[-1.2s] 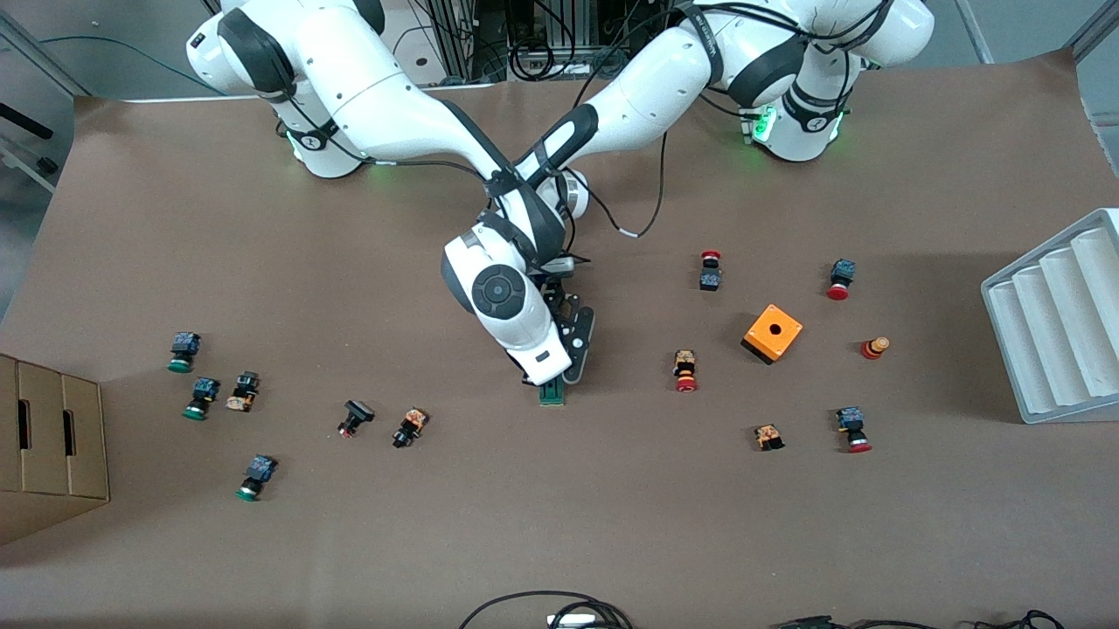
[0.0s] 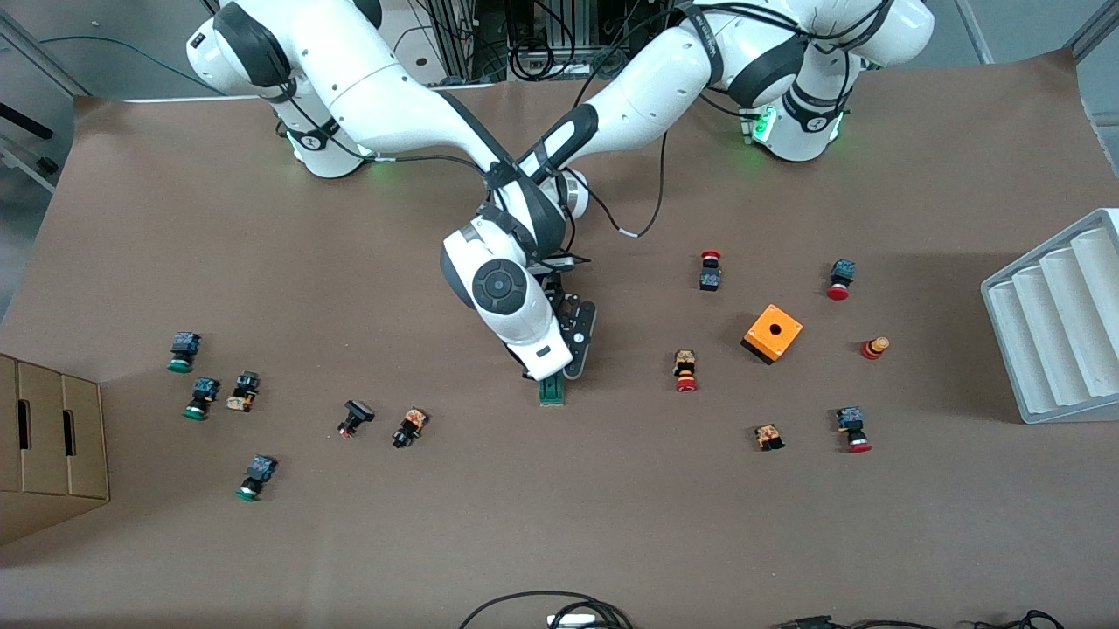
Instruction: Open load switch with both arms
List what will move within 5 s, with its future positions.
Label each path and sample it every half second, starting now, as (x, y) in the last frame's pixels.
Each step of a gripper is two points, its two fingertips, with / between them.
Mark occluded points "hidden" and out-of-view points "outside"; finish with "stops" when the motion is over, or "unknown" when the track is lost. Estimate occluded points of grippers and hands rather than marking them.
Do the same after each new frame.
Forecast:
robot's right gripper: (548, 360)/(551, 348) (548, 360)/(551, 348) (548, 362)/(551, 350) (548, 362)/(551, 349) (548, 362)/(551, 349) (548, 363)/(551, 351) (547, 364)/(551, 351) (547, 365)/(550, 351) (535, 373)/(548, 334) (522, 361)/(545, 315) (468, 348)/(503, 303)

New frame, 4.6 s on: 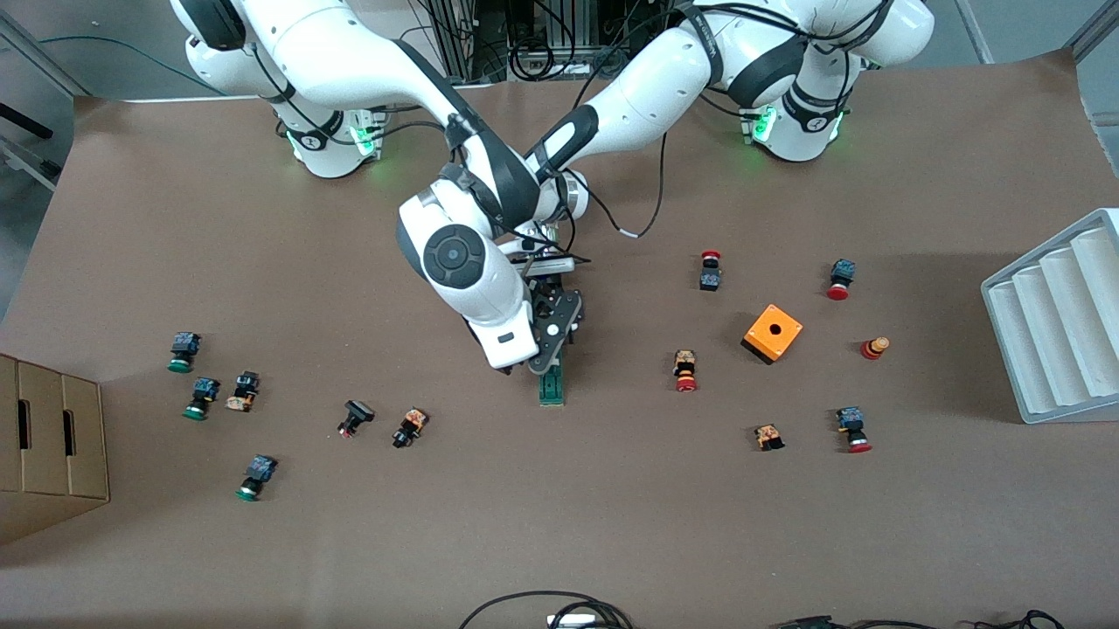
robot's left gripper: (532, 352)/(570, 347) (532, 350)/(574, 342) (528, 337)/(570, 326) (531, 325)/(572, 315) (534, 307)/(573, 302) (553, 298)/(595, 305) (591, 283)/(640, 296) (663, 292)/(724, 309) (767, 296)/(838, 314) (894, 296)/(967, 308) (935, 276)/(1010, 285)
robot's right gripper: (519, 360)/(543, 314) (460, 344)/(497, 300) (400, 330)/(448, 293) (308, 337)/(364, 305) (195, 323)/(259, 299) (141, 306)/(208, 288) (122, 305)/(190, 292) (95, 305)/(164, 294) (94, 304)/(163, 295) (103, 299)/(170, 300) (95, 294)/(164, 293)

